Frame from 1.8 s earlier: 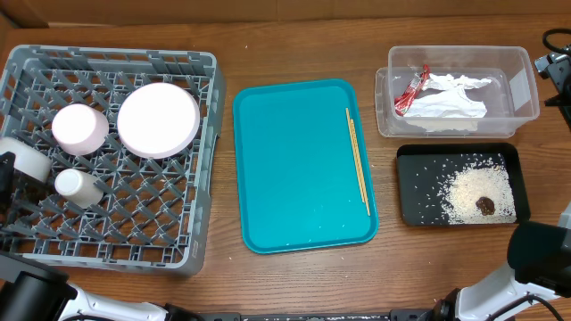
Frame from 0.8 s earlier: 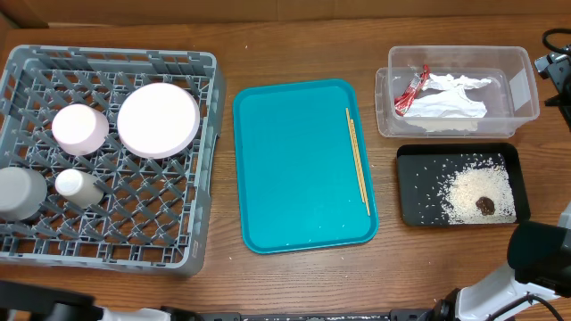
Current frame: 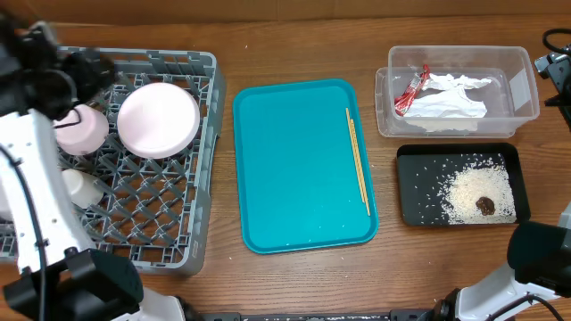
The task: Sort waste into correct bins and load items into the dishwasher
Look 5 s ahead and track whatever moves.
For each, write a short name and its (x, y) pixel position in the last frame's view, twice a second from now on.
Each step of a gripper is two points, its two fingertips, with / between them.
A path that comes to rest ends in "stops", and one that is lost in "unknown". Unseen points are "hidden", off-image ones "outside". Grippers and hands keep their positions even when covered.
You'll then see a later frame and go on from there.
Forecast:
robot's left gripper: (78, 93)/(110, 69) (135, 117)/(149, 110) (255, 108)/(286, 103) (340, 119)/(372, 117) (328, 139)/(351, 138) (329, 143)/(351, 142) (328, 146)/(348, 145) (336, 135)/(356, 134) (338, 144)/(353, 143) (335, 145)/(350, 145) (331, 139)/(345, 138)

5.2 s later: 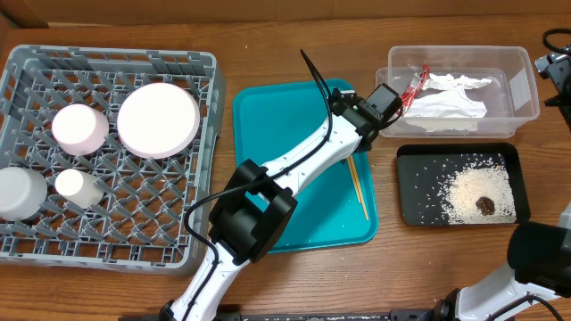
wooden chopstick: (349, 156) (349, 156) (349, 156) (346, 157) (322, 158) (241, 141) (193, 137) (196, 154) (191, 154) (188, 158) hidden
robot's left gripper: (331, 140)/(345, 139) (334, 141)/(347, 139) (334, 146)/(347, 144) (334, 148)/(346, 146) (330, 156)/(330, 156) (229, 102)/(230, 102) (194, 129)/(194, 129) (199, 143)/(199, 143) (192, 141)/(193, 141) (182, 141)/(200, 141) (207, 107)/(238, 100)

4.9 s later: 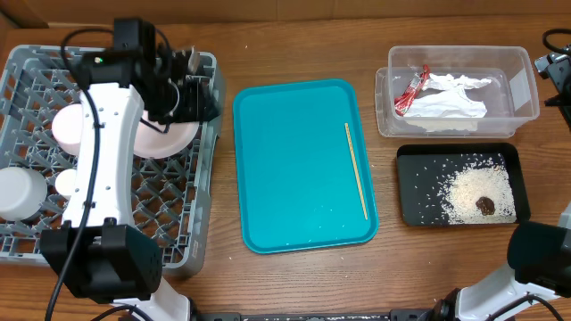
wooden chopstick: (356, 171) (356, 171) (355, 172) (353, 172) (352, 173) (315, 168) (216, 132) (185, 133) (188, 146) (187, 146) hidden
robot's left gripper: (195, 117)/(218, 115) (294, 130)/(329, 124) (340, 145)/(372, 140) (339, 157)/(361, 155) (348, 162)/(349, 161) (320, 152)/(321, 152) (218, 114)/(218, 114) (184, 126)/(184, 126) (194, 134)/(194, 134) (191, 136)/(192, 136) (184, 136)/(198, 135)

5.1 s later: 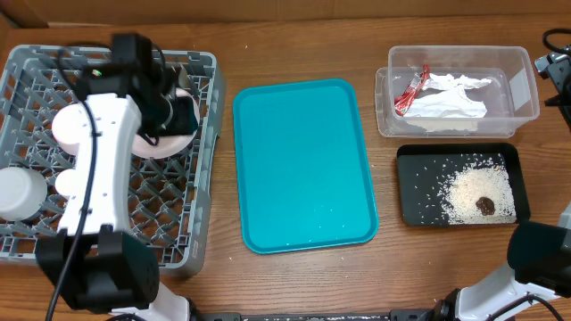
robot's left gripper: (181, 128)/(198, 126) (149, 161)/(197, 158) (158, 221)/(205, 201) (171, 166)/(220, 173) (177, 173)/(225, 185) (169, 185)/(217, 192) stops
robot's right gripper: (548, 81)/outside (548, 80)/outside (548, 80)/outside (547, 81)/outside (548, 80)/outside (548, 80)/outside (548, 81)/outside (550, 79)/outside outside (473, 153)/(508, 181) (446, 172)/(485, 184)

